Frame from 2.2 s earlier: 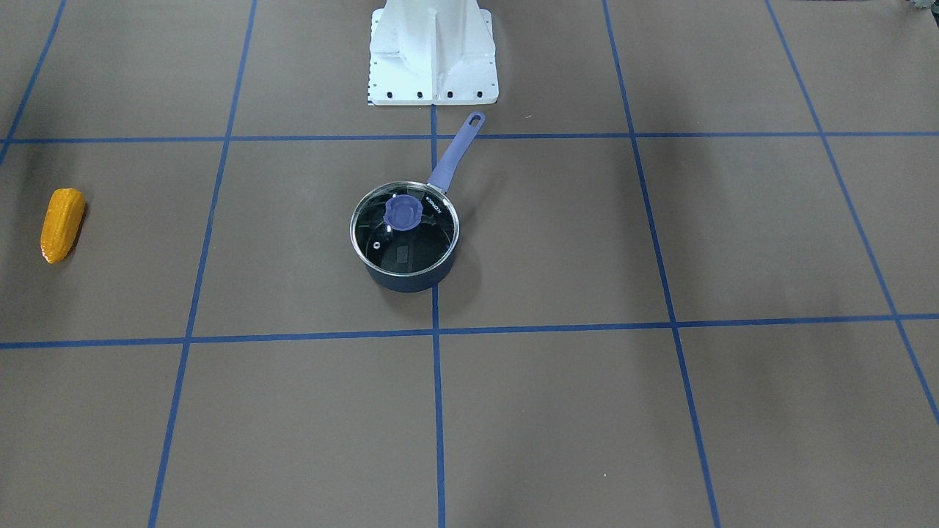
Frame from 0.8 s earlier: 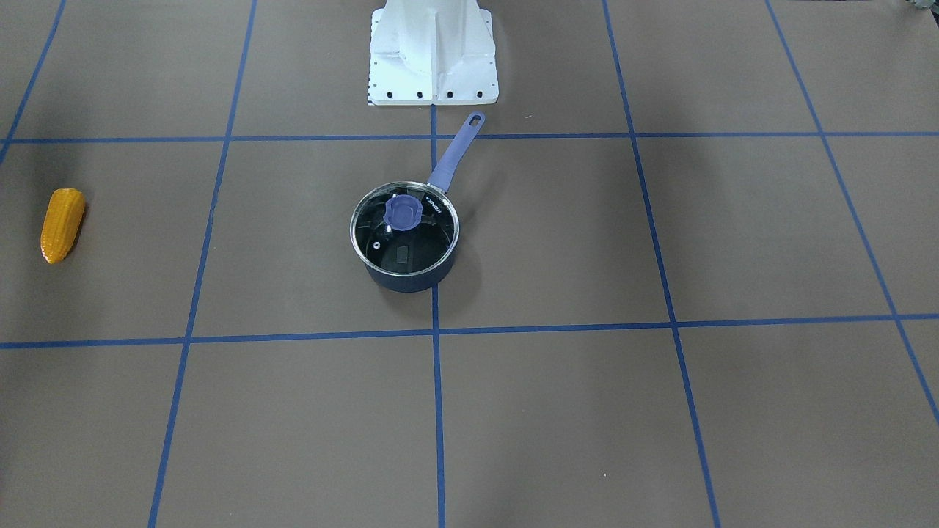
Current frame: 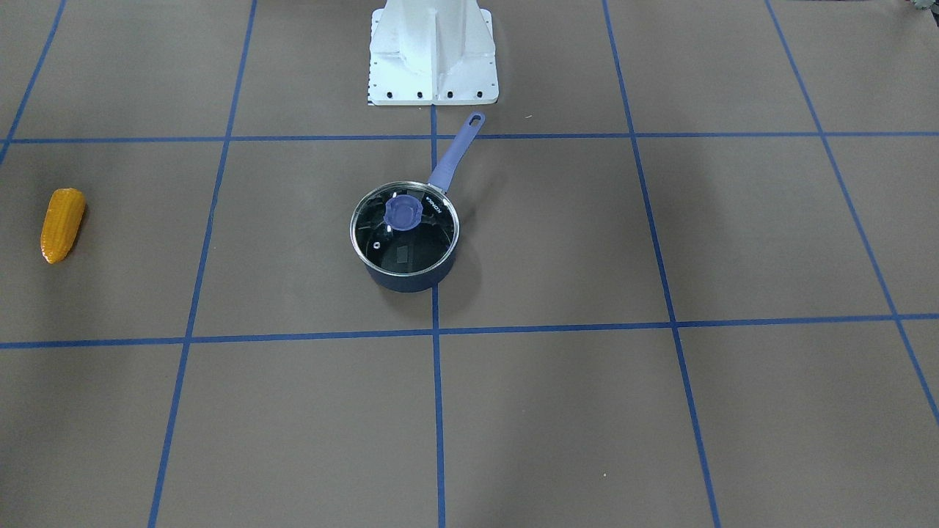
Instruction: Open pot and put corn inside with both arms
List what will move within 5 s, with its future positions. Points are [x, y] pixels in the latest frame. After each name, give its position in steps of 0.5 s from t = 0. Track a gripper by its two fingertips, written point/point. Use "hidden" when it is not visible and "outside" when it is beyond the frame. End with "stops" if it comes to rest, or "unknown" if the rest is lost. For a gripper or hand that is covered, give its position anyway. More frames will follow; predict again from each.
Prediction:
glass lid with blue knob: [405, 227] [405, 227] [405, 227] [405, 227] [405, 227] [405, 227] [405, 227] [405, 227] [405, 227] [401, 231] [440, 220]
robot's left gripper: outside [869, 249]/[804, 244] [689, 249]/[630, 236] [571, 238]/[513, 232] [462, 225]/[402, 223] [436, 224]/[378, 222] [432, 215]/[376, 212] [430, 215]/[375, 212] [425, 219]/[373, 216] [419, 222]/[383, 220] [420, 220]/[383, 217]

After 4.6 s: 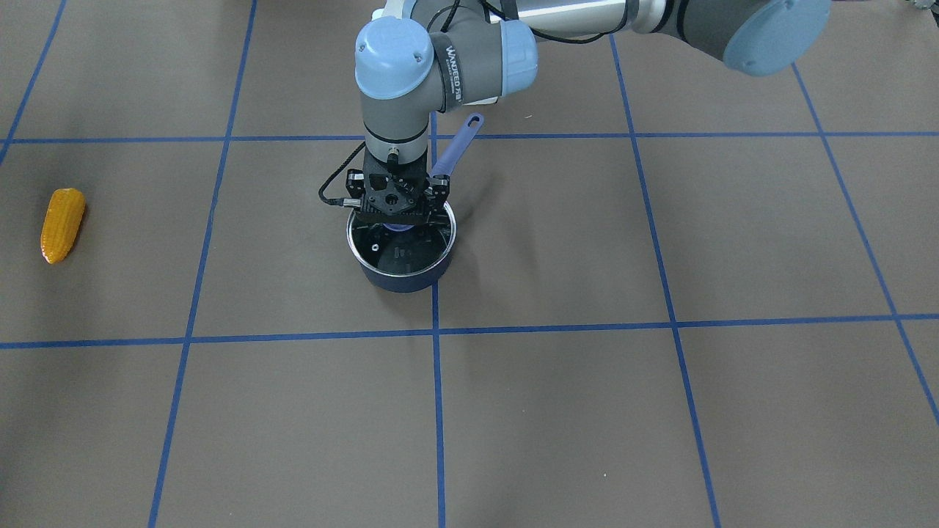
glass lid with blue knob: [401, 232] [448, 217] [494, 203] [587, 195] [669, 187] [711, 187] [723, 197] [735, 207] [736, 212] stops
robot's left gripper: [419, 222]/[384, 220] [421, 219]/[385, 216] [504, 196]/[467, 190] [605, 188]/[568, 181] [697, 183]/[662, 173] [741, 180]/[708, 168] [758, 192]/[727, 180] [761, 208]/[731, 197] [761, 211]/[730, 199] [772, 216]/[725, 197] [845, 219]/[792, 201]

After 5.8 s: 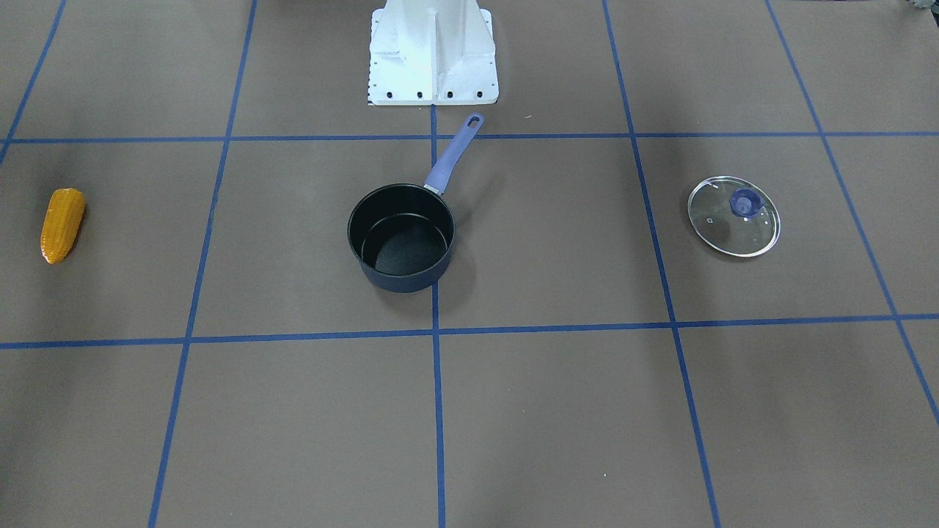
yellow corn cob: [62, 224] [62, 224] [62, 224] [62, 224] [70, 230] [106, 255] [142, 279] [191, 290] [277, 261] [363, 231] [406, 224]
robot's right gripper: outside outside [70, 225]/[11, 234] [79, 218]/[22, 225] [77, 225]/[39, 230] [94, 230]/[72, 235] [128, 274]/[104, 280] [219, 286]/[194, 290] [354, 254]/[330, 257] [410, 224]/[388, 224] [413, 225]/[391, 225]

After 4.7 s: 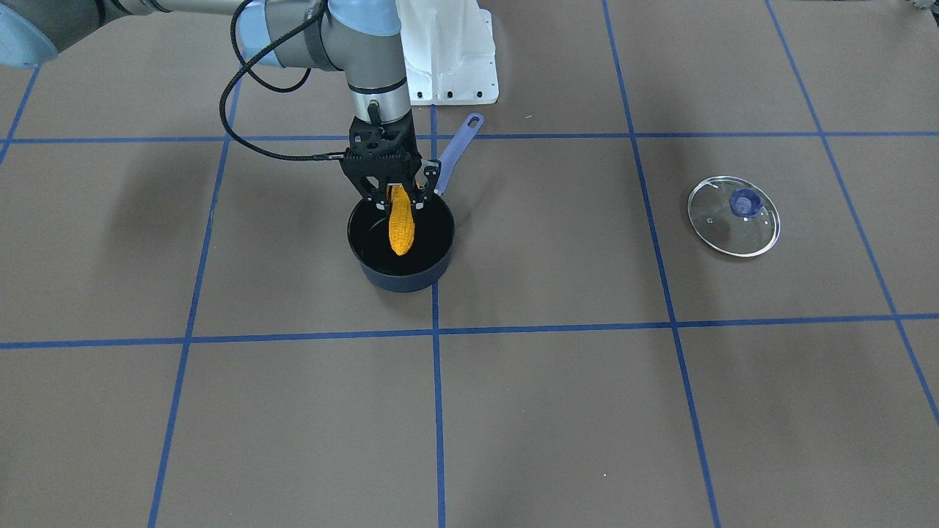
yellow corn cob: [401, 219] [409, 228] [418, 238] stops
robot's right gripper: [414, 221]/[392, 222] [413, 226]/[391, 226] [421, 228]/[372, 229] [366, 264]/[304, 271] [200, 315]/[128, 334] [3, 295]/outside outside outside stops

